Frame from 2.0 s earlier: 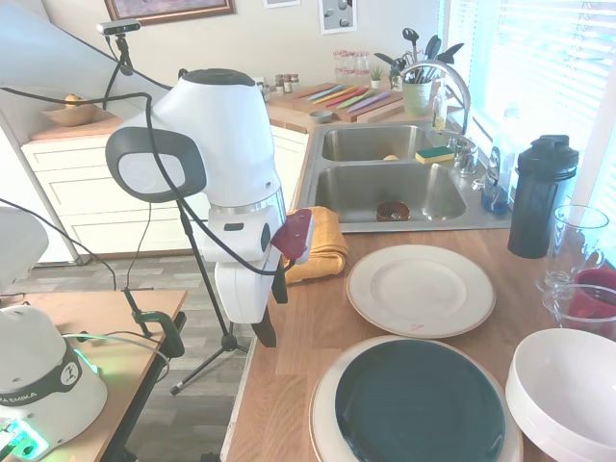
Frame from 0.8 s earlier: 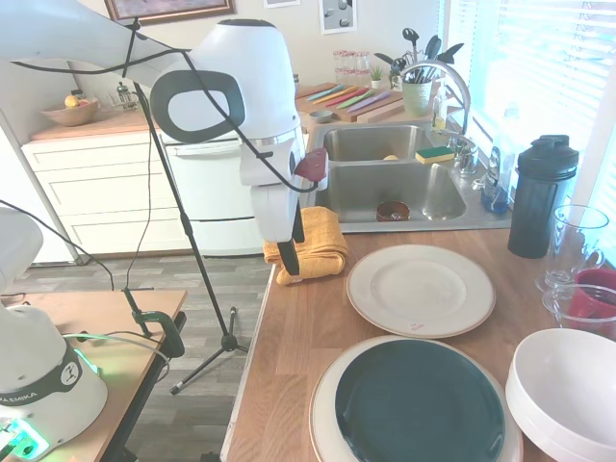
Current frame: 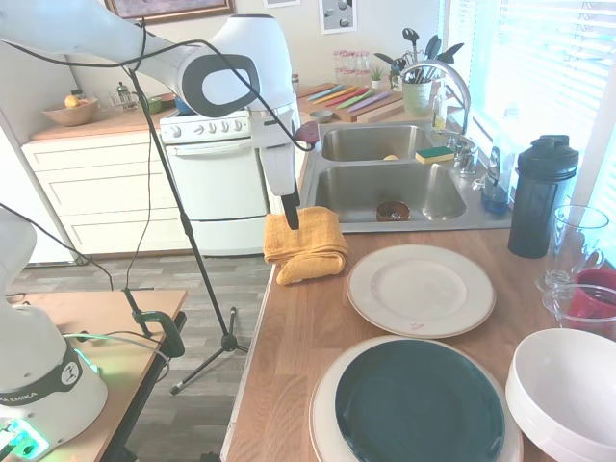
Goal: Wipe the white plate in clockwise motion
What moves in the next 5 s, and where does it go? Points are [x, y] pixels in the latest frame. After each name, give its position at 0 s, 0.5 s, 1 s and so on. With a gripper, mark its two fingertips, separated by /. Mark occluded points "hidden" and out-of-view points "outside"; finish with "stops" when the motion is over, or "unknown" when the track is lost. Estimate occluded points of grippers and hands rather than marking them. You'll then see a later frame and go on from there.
folded orange towel: [305, 244] [305, 244] [306, 244] [307, 244] [308, 244] [308, 241] [317, 225] [346, 221] [378, 220] [411, 219] [394, 244]
robot gripper: [295, 228]/[296, 205] [291, 226]/[292, 205] [297, 238]/[298, 218] [304, 251]/[304, 230] [307, 258]/[308, 243] [307, 254]/[308, 247] [317, 232]/[317, 227] [345, 226]/[345, 220] [376, 225]/[376, 219] [408, 223]/[408, 218] [391, 250]/[391, 244]

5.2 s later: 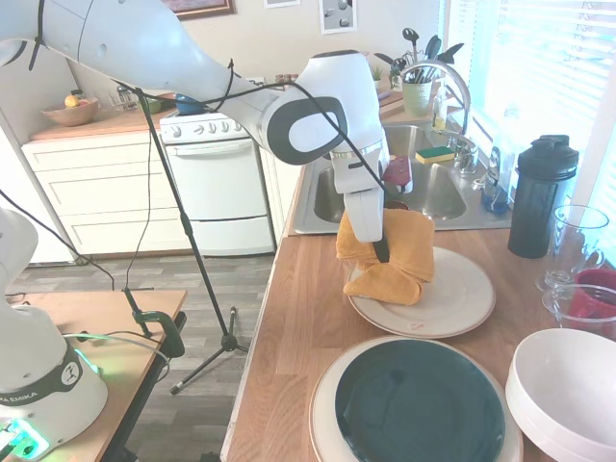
folded orange towel: [387, 254] [387, 262] [399, 271] [395, 273] [371, 260] [368, 246] [392, 244] [418, 254] [412, 264] [405, 273] [394, 277]
robot gripper: [384, 261]/[384, 254] [384, 270]/[385, 264] [396, 279]/[396, 272] [392, 281]/[392, 274] [368, 269]/[369, 262] [365, 255]/[366, 249] [389, 253]/[390, 247] [415, 262]/[415, 255] [408, 271]/[408, 264] [401, 281]/[401, 274] [389, 285]/[390, 277]

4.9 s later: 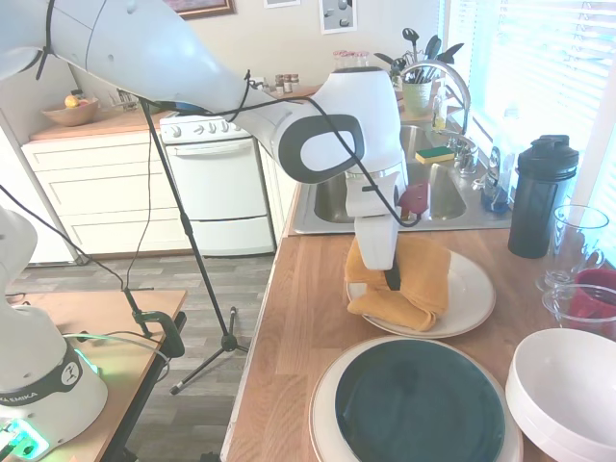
folded orange towel: [399, 281] [373, 260] [364, 244] [390, 222] [419, 217] [444, 217] [450, 221] [446, 217] [440, 215] [430, 211] [430, 211]
robot gripper: [395, 289]/[396, 281] [368, 269]/[369, 262] [360, 252]/[361, 245] [388, 231]/[388, 225] [417, 226]/[417, 220] [443, 227]/[441, 221] [449, 231]/[446, 225] [445, 229]/[440, 218] [438, 225]/[431, 208] [427, 213]/[418, 194] [427, 195]/[416, 182]

